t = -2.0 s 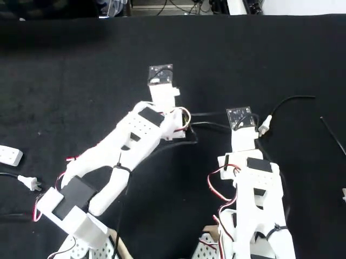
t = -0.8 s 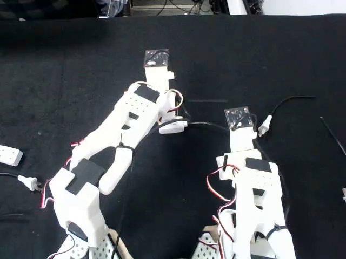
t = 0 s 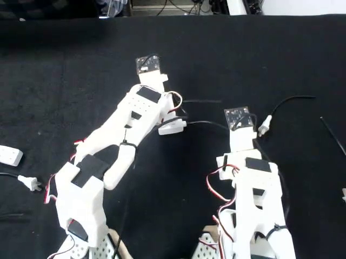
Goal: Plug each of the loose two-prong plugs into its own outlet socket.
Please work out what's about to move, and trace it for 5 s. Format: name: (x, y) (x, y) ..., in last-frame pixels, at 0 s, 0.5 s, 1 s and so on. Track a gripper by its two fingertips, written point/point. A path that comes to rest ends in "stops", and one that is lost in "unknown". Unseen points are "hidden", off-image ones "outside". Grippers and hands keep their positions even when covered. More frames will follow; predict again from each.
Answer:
white outlet socket with black cord: (172, 126) (172, 129) (172, 128) (172, 126) (172, 127) (172, 128) (171, 128) (168, 123) (158, 104) (147, 81) (141, 76)
left gripper: (159, 117)/(169, 115) (159, 123)/(179, 121) (135, 128)/(173, 115) (93, 132)/(132, 102) (74, 145)/(106, 111) (55, 159)/(79, 120) stops
right gripper: (237, 170)/(245, 170) (237, 170)/(245, 170) (237, 170)/(245, 170) (228, 162)/(237, 160) (208, 145)/(215, 138) (187, 129)/(193, 117) (177, 129)/(178, 114) (170, 129)/(169, 113) (158, 112)/(160, 96) (144, 90)/(151, 74) (137, 85)/(147, 69)

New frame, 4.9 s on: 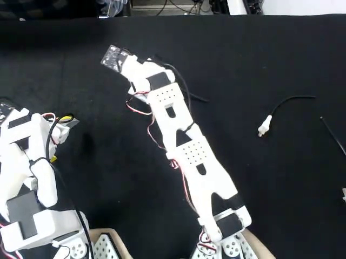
white outlet socket with black cord: hidden hidden hidden hidden hidden (9, 155) (9, 155) (9, 158) (17, 159) (54, 156) (110, 159)
left gripper: (55, 160)/(79, 121) (55, 160)/(79, 121) (55, 160)/(79, 121) (55, 160)/(79, 121) (48, 161)/(73, 122) outside (4, 175)/(16, 133) (5, 173)/(14, 140) (15, 169)/(23, 151) (51, 161)/(62, 148) (107, 156)/(122, 155)
right gripper: (138, 85)/(146, 69) (135, 86)/(148, 69) outside outside outside outside (338, 165)/(345, 159) (338, 165)/(345, 159) (337, 165)/(345, 160) (335, 166)/(345, 161) outside

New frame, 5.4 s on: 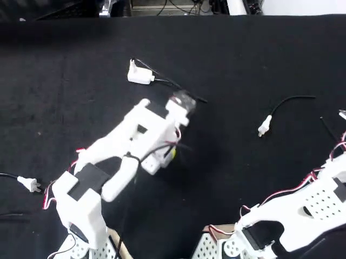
white two-prong plug with black cord: hidden hidden hidden hidden hidden hidden hidden hidden hidden (127, 188) (135, 183)
left gripper: (151, 151)/(171, 161) (138, 139)/(168, 148) (124, 127)/(165, 136) (91, 112)/(138, 115) (41, 120)/(88, 111) (28, 152)/(78, 145) (23, 171)/(69, 158) (19, 186)/(60, 165) (12, 200)/(44, 172) (8, 206)/(35, 175) (16, 190)/(52, 166)
right gripper: outside outside outside outside outside (330, 173)/(339, 166) (255, 157)/(262, 149) (161, 138)/(165, 128) (138, 175)/(139, 165) (125, 194)/(125, 182) (158, 176)/(163, 160)

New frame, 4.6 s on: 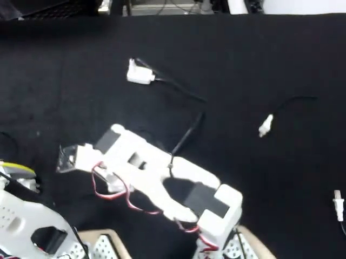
white outlet socket with black cord: hidden (158, 165) (158, 165) (158, 165) (160, 162) (162, 160) (163, 158) stops
white two-prong plug with black cord: (128, 186) (135, 183) (135, 183) (135, 183) hidden hidden hidden hidden hidden (110, 68) (110, 97)
left gripper: (8, 205)/(36, 175) (21, 185)/(60, 164) (57, 173)/(96, 172) (101, 168)/(127, 192) (119, 165)/(137, 193) (130, 163)/(142, 188) (118, 137)/(131, 150) (107, 110)/(120, 113) (97, 73)/(111, 73) (107, 66)/(125, 63) (104, 89)/(121, 86)
right gripper: (125, 192)/(126, 180) (173, 169)/(180, 154) (219, 168)/(230, 153) (247, 188)/(259, 174) (253, 192)/(265, 179) (253, 192)/(265, 179) (254, 189)/(266, 176) (256, 187)/(268, 174) (243, 181)/(256, 170) (226, 174)/(240, 165) (215, 167)/(230, 161)

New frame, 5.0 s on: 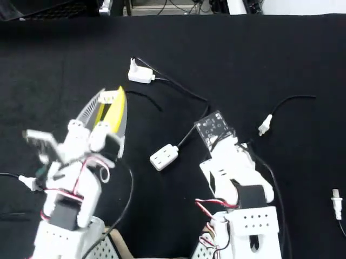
white two-prong plug with black cord: (110, 97) (138, 116) (150, 127) (153, 127) (152, 126) (147, 131) (152, 135) hidden (162, 144) (170, 150) (175, 153)
left gripper: (104, 89)/(121, 86) (135, 108)/(150, 109) (148, 118)/(162, 121) (151, 119)/(165, 121) (150, 118)/(164, 120) (144, 125)/(159, 125) (152, 128)/(164, 141) (157, 135)/(169, 151) (161, 137)/(174, 154) (168, 141)/(180, 155) (174, 144)/(183, 160)
right gripper: (215, 167)/(230, 161) (203, 135)/(221, 129) (197, 120)/(218, 115) (182, 127)/(203, 121) (180, 127)/(200, 122) (180, 126)/(201, 119) (166, 144)/(183, 132) (160, 161)/(175, 146) (164, 161)/(177, 145) (180, 170)/(193, 153) (182, 165)/(196, 148)

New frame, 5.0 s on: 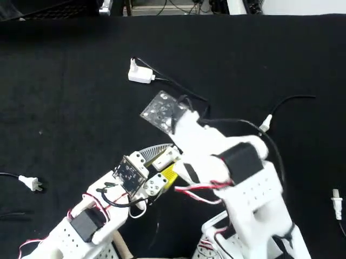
white outlet socket with black cord: (165, 158) (164, 158) (164, 158) (164, 159) (164, 160) (163, 160) (161, 159) stops
left gripper: (174, 144)/(183, 160) (170, 143)/(181, 161) (170, 142)/(181, 161) (171, 145)/(182, 164) (172, 149)/(184, 169) (163, 153)/(175, 172) (113, 157)/(126, 168) (64, 162)/(76, 163) (43, 174)/(55, 167) (46, 178)/(65, 178) (46, 189)/(68, 204)
right gripper: (182, 165)/(196, 148) (177, 162)/(190, 146) (175, 161)/(189, 145) (174, 162)/(187, 146) (172, 165)/(186, 148) (173, 165)/(187, 149) (183, 158)/(200, 146) (194, 151)/(212, 142) (193, 153)/(212, 144) stops

